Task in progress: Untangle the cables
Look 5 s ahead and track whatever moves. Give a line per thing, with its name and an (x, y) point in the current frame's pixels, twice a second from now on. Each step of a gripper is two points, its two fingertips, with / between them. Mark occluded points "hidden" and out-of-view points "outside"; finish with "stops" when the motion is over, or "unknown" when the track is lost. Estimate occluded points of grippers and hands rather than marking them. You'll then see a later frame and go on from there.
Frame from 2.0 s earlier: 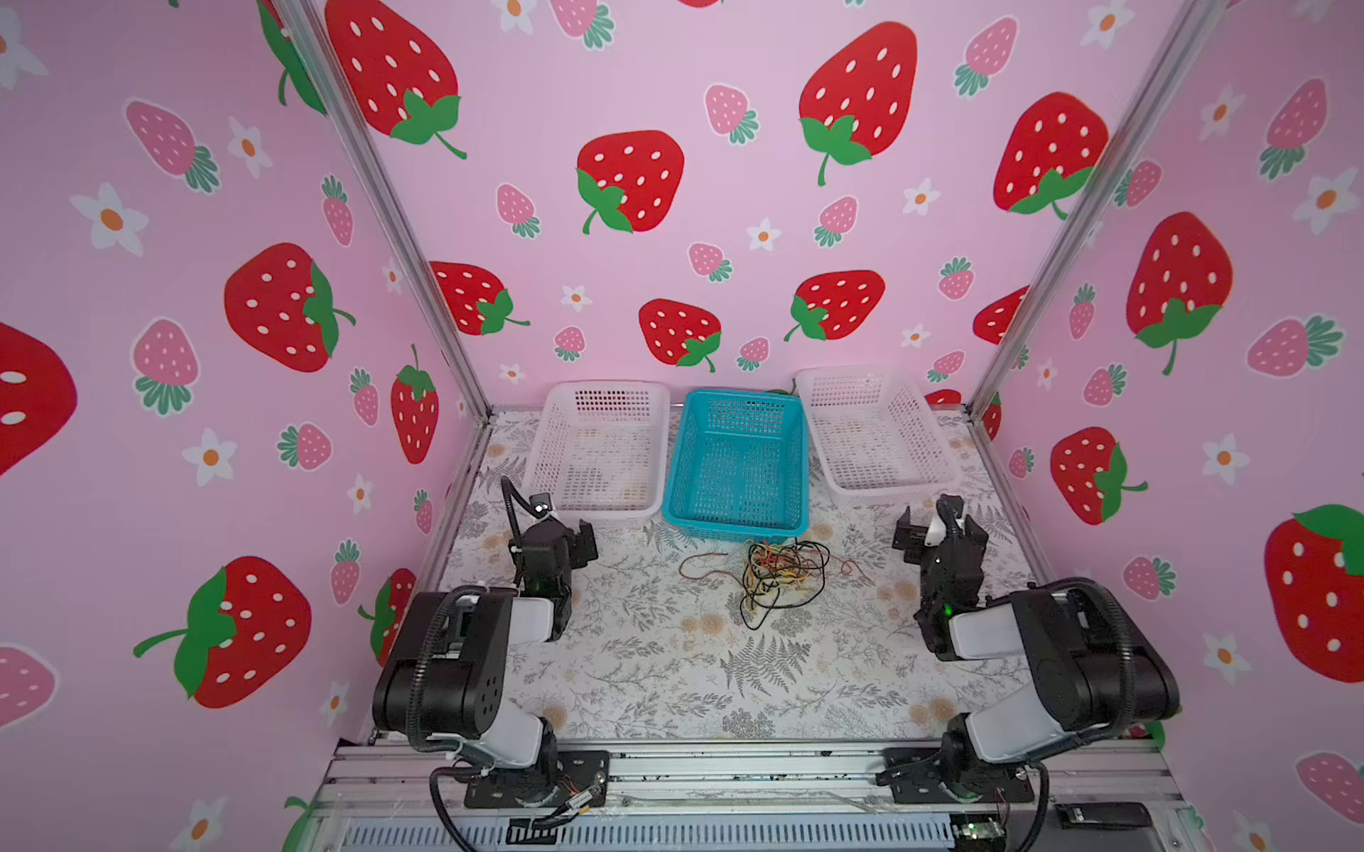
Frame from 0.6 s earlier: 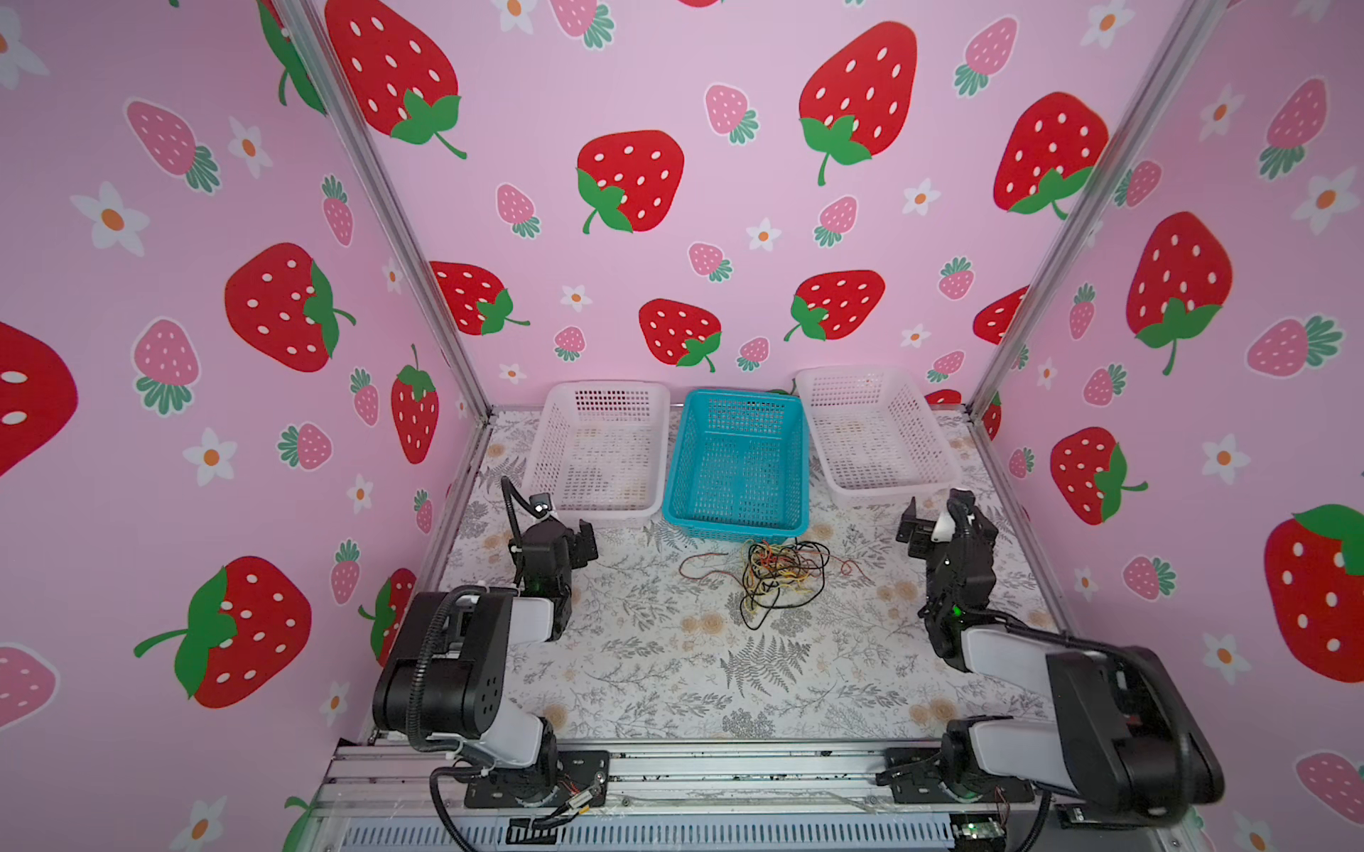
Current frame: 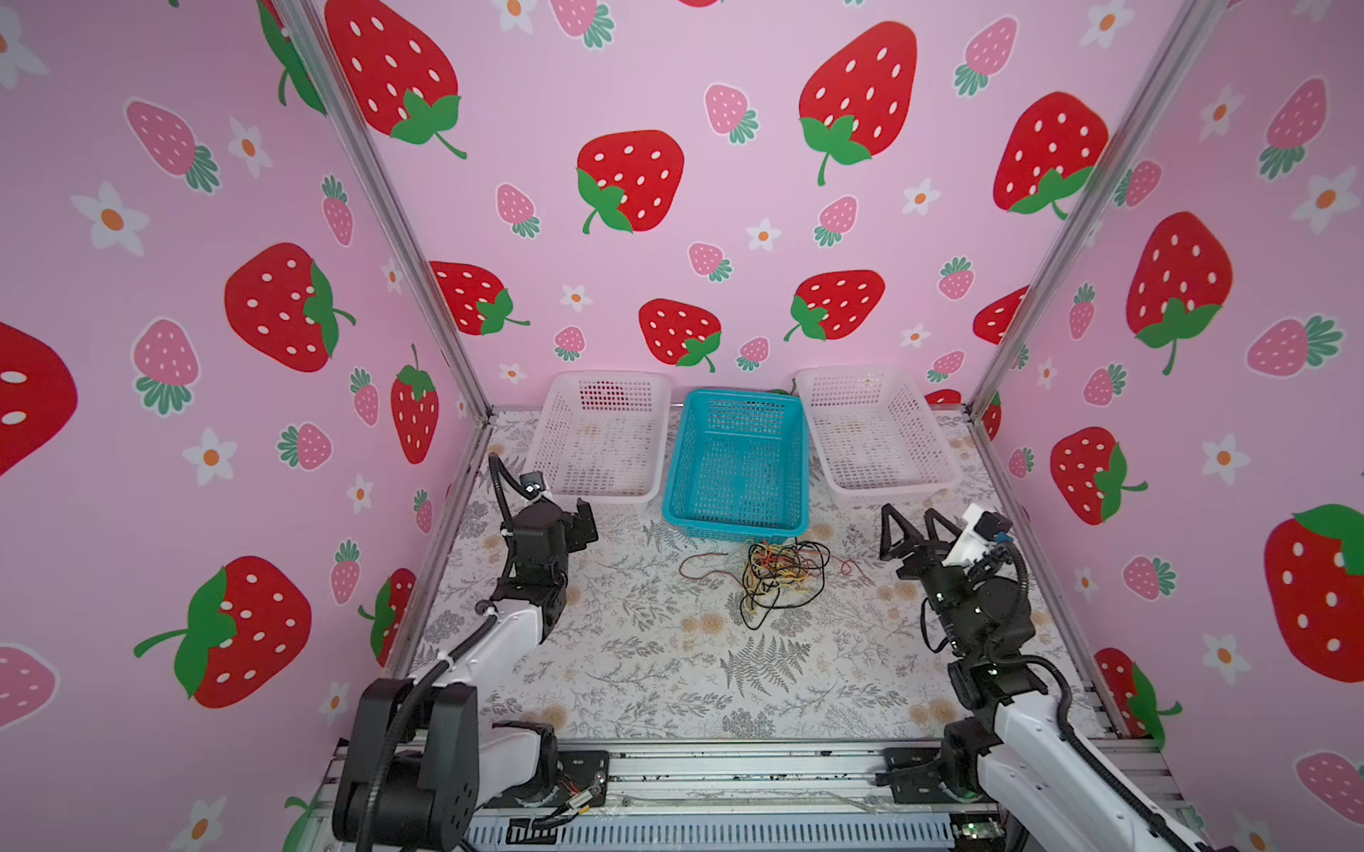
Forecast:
black cable: (784, 575) (783, 575) (775, 575) (763, 575) (728, 586) (720, 599) (716, 603) (710, 607) (714, 612) stops
black cable: (780, 586) (779, 586) (771, 586) (759, 586) (725, 599) (714, 618) (712, 624) (712, 624) (716, 626) stops
red cable: (774, 569) (768, 569) (757, 567) (742, 564) (717, 573) (708, 590) (703, 594) (703, 596) (711, 604) (718, 618) (719, 615)
yellow cable: (776, 575) (773, 575) (765, 574) (752, 573) (725, 582) (714, 599) (710, 603) (708, 607) (712, 612) stops
robot's left gripper: (526, 514)/(578, 502) (513, 543)/(560, 513) (554, 565)/(596, 537) (586, 588)/(624, 561) (629, 617)/(666, 593) (669, 614)/(703, 597) (688, 605)/(698, 601) (683, 611)/(684, 611) stops
robot's right gripper: (885, 506)/(922, 513) (799, 545)/(835, 540) (774, 568)/(806, 560) (763, 571)/(779, 566) (731, 601)/(732, 600) (725, 614)/(725, 613) (722, 620)/(722, 619) (737, 598)/(747, 584) (724, 587)/(736, 572) (711, 573)/(728, 567) (722, 587)/(724, 586)

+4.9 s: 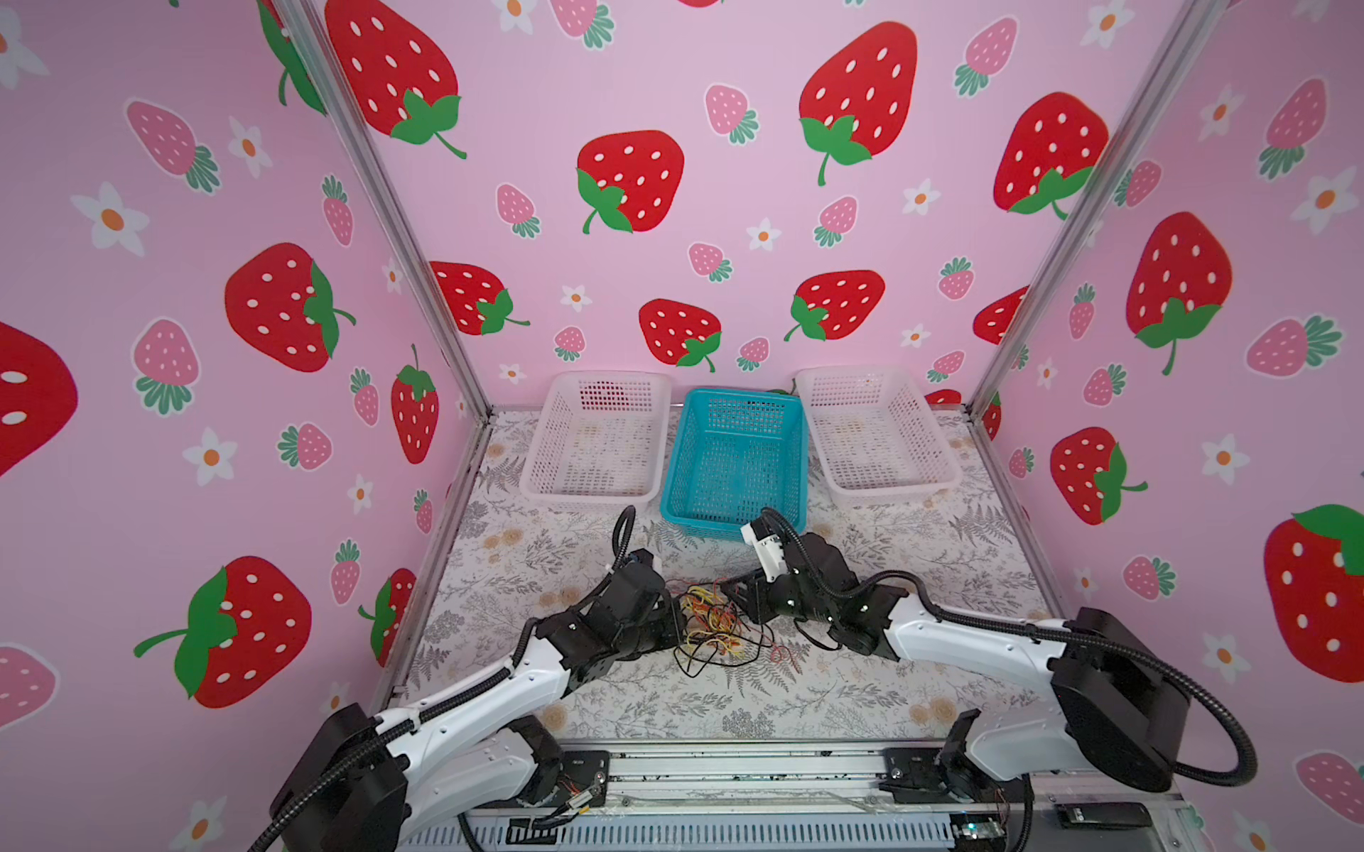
black cable: (716, 620) (724, 609) (738, 595) (747, 591) (730, 606) (717, 619) (718, 621) (718, 624) (717, 611) (717, 599) (718, 593)
black cable: (718, 635) (727, 632) (742, 621) (758, 611) (741, 632) (726, 649) (725, 652) (726, 655) (720, 644) (717, 635) (722, 631)
red cable: (716, 618) (729, 607) (757, 587) (777, 579) (754, 609) (732, 634) (730, 635) (727, 633) (725, 621) (725, 608) (740, 595)
yellow cable: (710, 620) (721, 613) (740, 603) (754, 599) (738, 615) (724, 627) (724, 628) (721, 621) (723, 602) (730, 588) (750, 582)
robot's right gripper: (721, 587)/(727, 585) (741, 572)/(741, 572) (795, 543)/(795, 543) (843, 530)/(844, 530) (823, 574)/(823, 574) (785, 603)/(800, 593) (739, 613)/(748, 604) (716, 613)/(716, 613) (726, 595)/(726, 594) (742, 557)/(742, 557) (796, 534)/(796, 534)

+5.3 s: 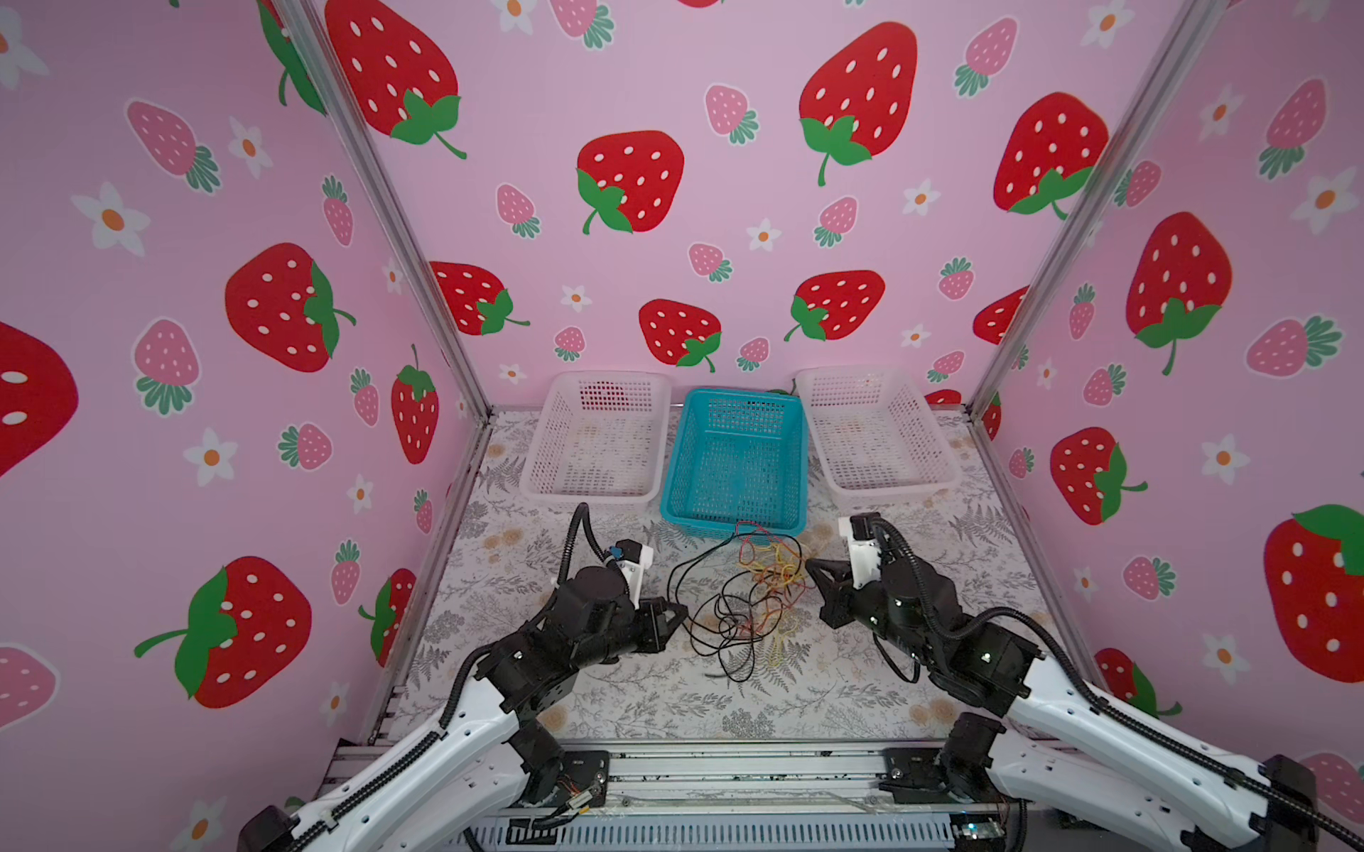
black cable: (718, 590) (709, 576) (702, 566) (707, 574) (713, 578) (732, 558) (760, 500) (778, 420) (786, 388) (791, 393) (767, 381)
red cable: (759, 586) (752, 596) (745, 605) stops
yellow cable: (769, 577) (759, 591) (750, 603) (749, 603) (748, 601) (748, 606) (748, 618) stops
robot's left gripper: (685, 611)/(686, 611) (668, 567)/(669, 567) (679, 570)/(680, 570) (693, 580)/(693, 580) (691, 584)/(692, 584) (678, 599)/(700, 599) (689, 608)/(716, 607) (680, 607)/(715, 606) (604, 541)/(661, 547) (534, 562)/(595, 558) (518, 559)/(581, 551)
robot's right gripper: (809, 563)/(809, 563) (801, 609)/(801, 609) (780, 598)/(794, 589) (745, 575)/(761, 562) (748, 564)/(748, 564) (766, 500)/(766, 499) (769, 448)/(770, 447) (804, 360)/(804, 360) (813, 337)/(813, 337) (811, 322)/(811, 322) (777, 332)/(777, 332)

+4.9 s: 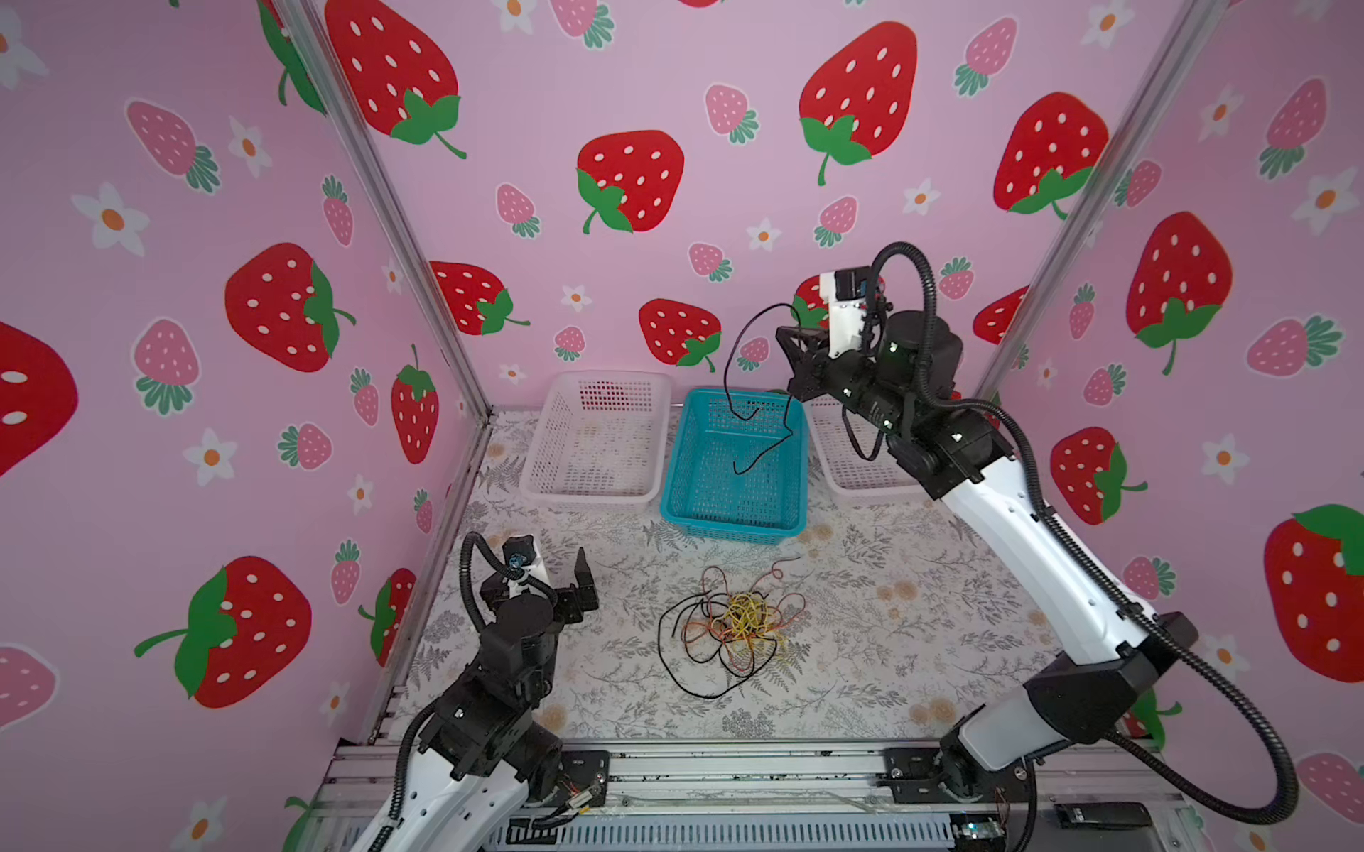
black cable: (765, 383) (782, 368) (872, 353) (869, 411) (861, 448) stops
yellow cable: (748, 620) (748, 620) (748, 620) (748, 620) (748, 620) (748, 620) (748, 620) (747, 619) (740, 611) (718, 584) (705, 589)
robot's left gripper: (517, 559)/(580, 552) (520, 556)/(583, 550) (523, 556)/(586, 550) (525, 556)/(587, 550) (529, 557)/(591, 553) (546, 556)/(606, 557) (574, 555)/(631, 564) (581, 556)/(637, 567) (597, 558)/(651, 571) (648, 580)/(692, 578) (686, 607)/(706, 604)
robot's right gripper: (779, 332)/(779, 332) (815, 312)/(815, 312) (918, 305)/(919, 305) (907, 391)/(908, 391) (890, 397)/(908, 407) (827, 440)/(855, 449) (794, 591)/(817, 588) (793, 611)/(813, 606) (783, 590)/(783, 589) (753, 569)/(754, 569) (740, 580)/(740, 580)

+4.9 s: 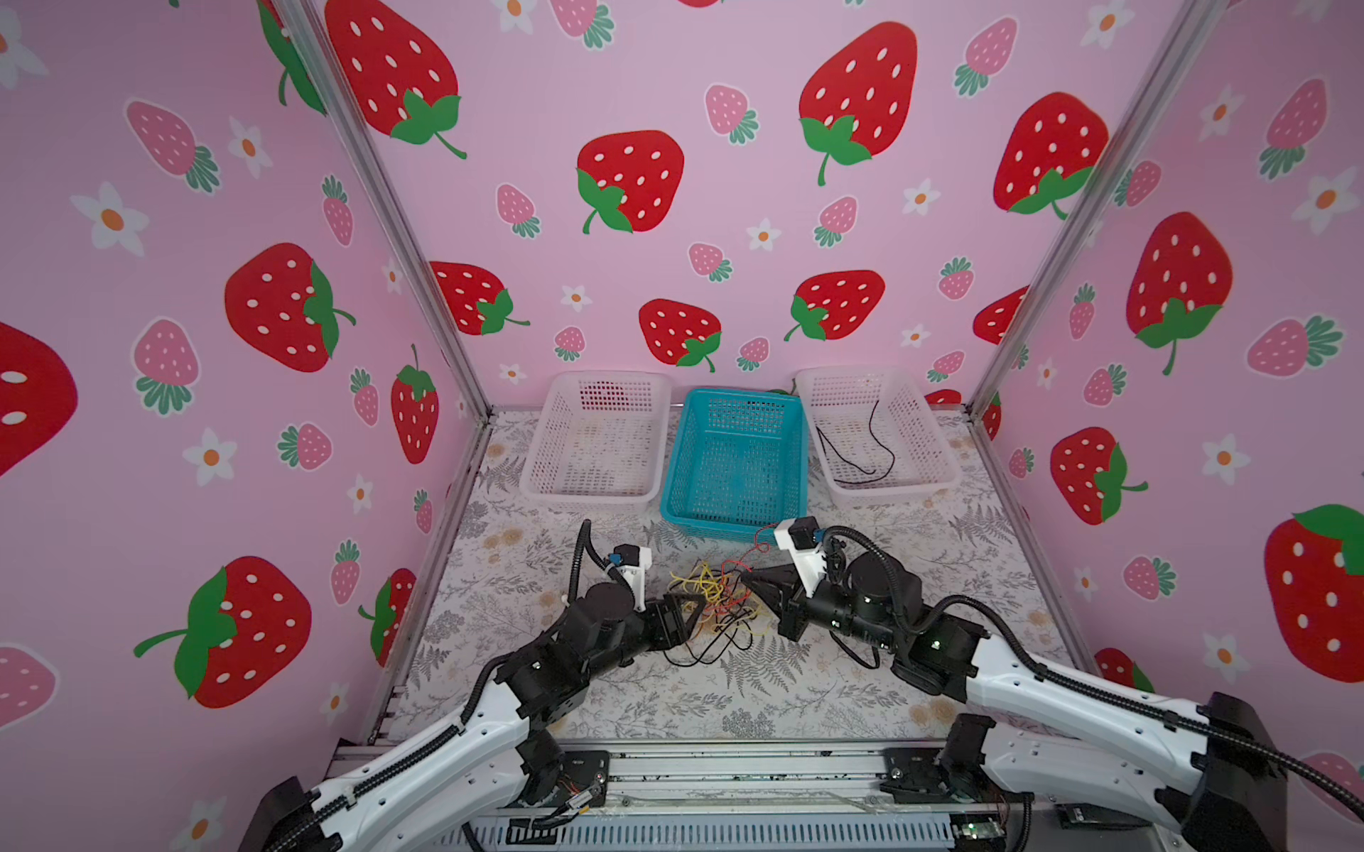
black cable: (708, 628) (706, 625) (709, 620) (716, 619) (749, 613) (788, 610) (777, 622) stops
red cable: (725, 592) (722, 602) (729, 608) (742, 603) (775, 573) (762, 572) (742, 588) (734, 590) (732, 597) (726, 600) (691, 605)
yellow cable: (705, 590) (706, 590) (708, 601) (712, 602) (738, 592) (745, 589) (723, 609) (718, 609) (718, 614) (721, 612) (711, 623)
robot's left gripper: (679, 604)/(703, 600) (700, 606)/(701, 606) (696, 608)/(697, 608) (687, 612)/(688, 612) (641, 646)/(656, 643) (643, 643)/(669, 638) (669, 616)/(689, 615) (682, 623)/(699, 623) (687, 623)/(692, 623) (667, 626)/(668, 626) (636, 600)/(636, 600)
robot's right gripper: (742, 578)/(742, 577) (739, 584)/(739, 583) (772, 579)/(773, 579) (801, 581)/(801, 581) (833, 549)/(834, 549) (818, 547)/(818, 547) (794, 560)/(795, 560) (784, 565)/(784, 564) (781, 569)/(782, 569) (821, 554)/(821, 554) (830, 578)/(830, 578)

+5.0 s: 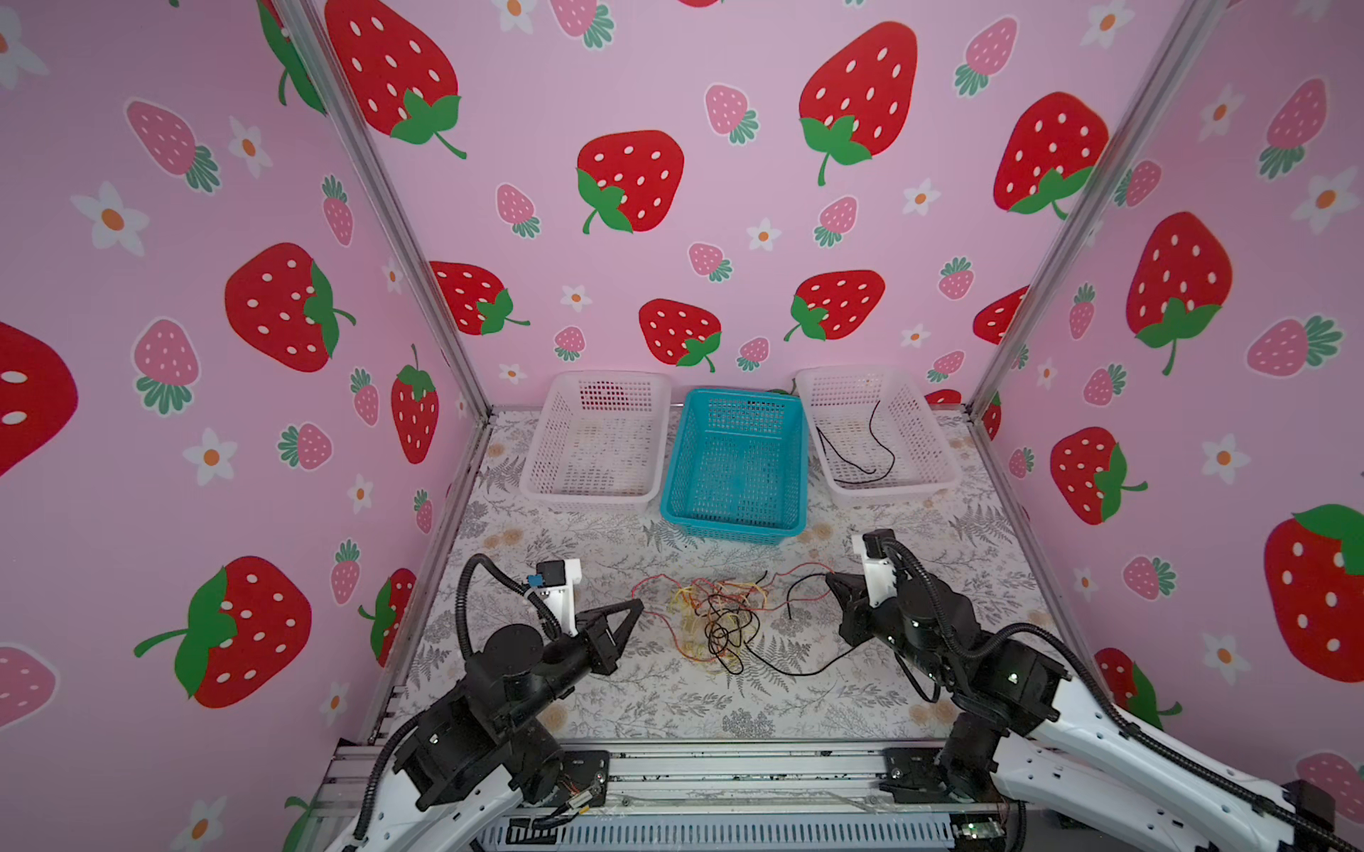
black cable: (769, 628) (763, 633) (759, 635) (757, 641) (757, 643) (758, 642) (760, 640) (761, 639) (759, 639) (754, 641) (742, 633)
red cable: (693, 607) (674, 579) (682, 569) (696, 567) (710, 572) (722, 560) (721, 541) (712, 533) (712, 534) (724, 549) (763, 584)
yellow cable: (710, 622) (731, 641) (731, 641) (730, 643) (729, 643) (734, 642) (740, 640) (742, 639) (742, 639) (737, 644) (714, 641)
robot's left gripper: (639, 603)/(639, 603) (623, 564)/(624, 564) (639, 546)/(639, 546) (662, 542)/(662, 542) (665, 545)/(666, 545) (668, 595)/(693, 599) (692, 617)/(717, 631) (719, 620)/(744, 636) (731, 613)/(744, 621) (728, 607)/(728, 608) (681, 595)/(681, 595)
robot's right gripper: (830, 576)/(830, 576) (819, 594)/(819, 594) (794, 576)/(815, 566) (738, 604)/(756, 577) (736, 573)/(736, 572) (749, 564)/(750, 564) (738, 546)/(739, 546) (726, 543)/(727, 542) (723, 546)/(724, 545) (738, 558)/(739, 558) (779, 585)/(779, 585)

